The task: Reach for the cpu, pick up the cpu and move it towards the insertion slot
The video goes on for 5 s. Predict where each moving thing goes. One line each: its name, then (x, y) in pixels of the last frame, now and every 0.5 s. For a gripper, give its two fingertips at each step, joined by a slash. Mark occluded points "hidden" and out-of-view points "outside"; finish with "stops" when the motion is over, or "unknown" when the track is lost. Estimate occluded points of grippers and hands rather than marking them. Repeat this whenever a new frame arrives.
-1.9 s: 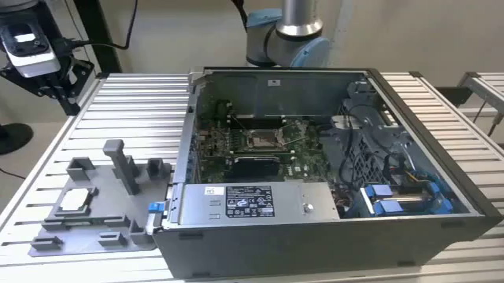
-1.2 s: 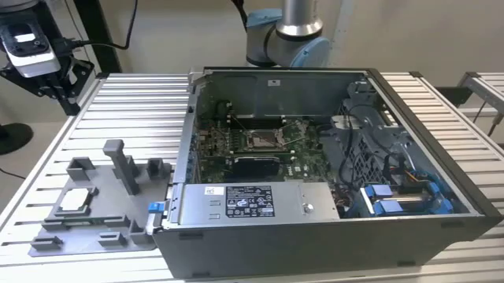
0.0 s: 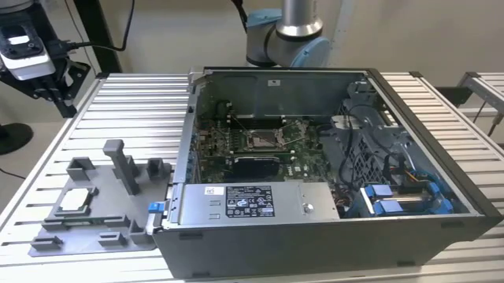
black two-finger gripper: (67, 116)/(72, 116) (55, 127)/(61, 126) (49, 128)/(55, 127) (42, 129)/(57, 128) (34, 128)/(63, 128) (33, 128)/(64, 128) (31, 127)/(64, 127) (31, 127)/(65, 127) (31, 128)/(65, 128) (31, 129)/(65, 130) (32, 132)/(65, 132)

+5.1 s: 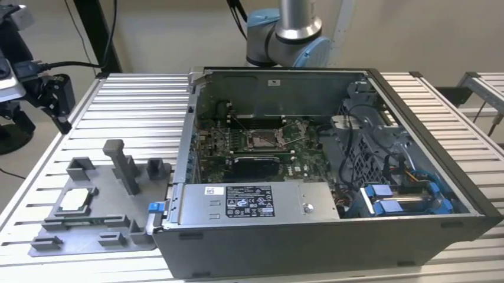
black two-finger gripper: (32, 132)/(65, 133) (33, 134)/(66, 134) (34, 135)/(67, 135) (34, 136)/(67, 137) (35, 138)/(68, 138) (35, 139)/(68, 138) (36, 140)/(68, 139) (36, 141)/(68, 140) stops

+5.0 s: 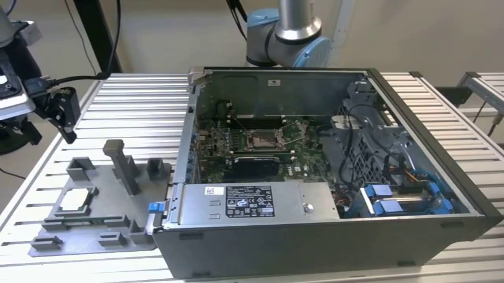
black two-finger gripper: (38, 144)/(70, 142) (38, 145)/(71, 143) (39, 146)/(71, 144) (39, 146)/(72, 145) (40, 147)/(72, 146) (40, 148)/(72, 146) (41, 150)/(73, 148) (42, 151)/(74, 149) (43, 152)/(75, 150) stops

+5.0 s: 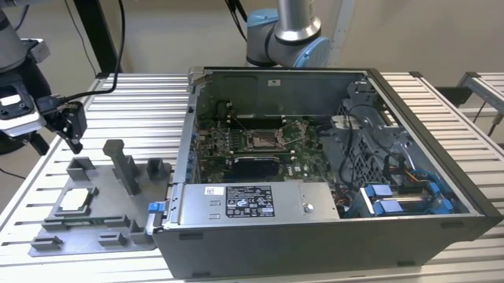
black two-finger gripper: (45, 154)/(76, 153) (45, 156)/(77, 154) (46, 158)/(77, 156) (46, 160)/(78, 158) (46, 162)/(78, 160) (46, 165)/(78, 163) (45, 168)/(77, 166) (44, 171)/(77, 169) (43, 174)/(76, 172) (42, 177)/(75, 176) (41, 179)/(74, 178)

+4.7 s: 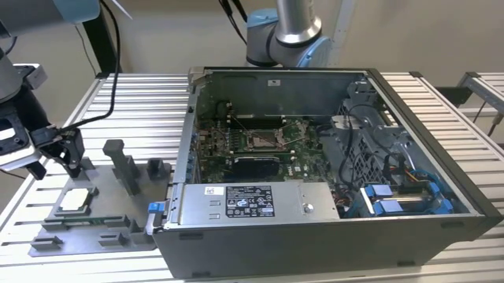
black two-finger gripper: (41, 178)/(74, 177) (41, 180)/(74, 178) (40, 181)/(73, 179) (40, 182)/(73, 181) (39, 183)/(73, 182) (40, 185)/(73, 184) (42, 187)/(74, 186) (43, 189)/(75, 187) (44, 190)/(76, 188) stops

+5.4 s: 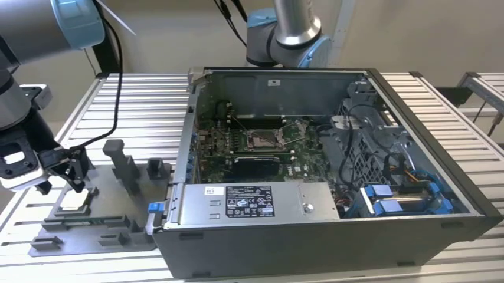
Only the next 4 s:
black two-finger gripper: (47, 193)/(79, 192) (48, 195)/(79, 194) (48, 197)/(80, 195) (49, 197)/(81, 196) (51, 198)/(83, 196) (54, 198)/(85, 196) (55, 199)/(86, 198) stops

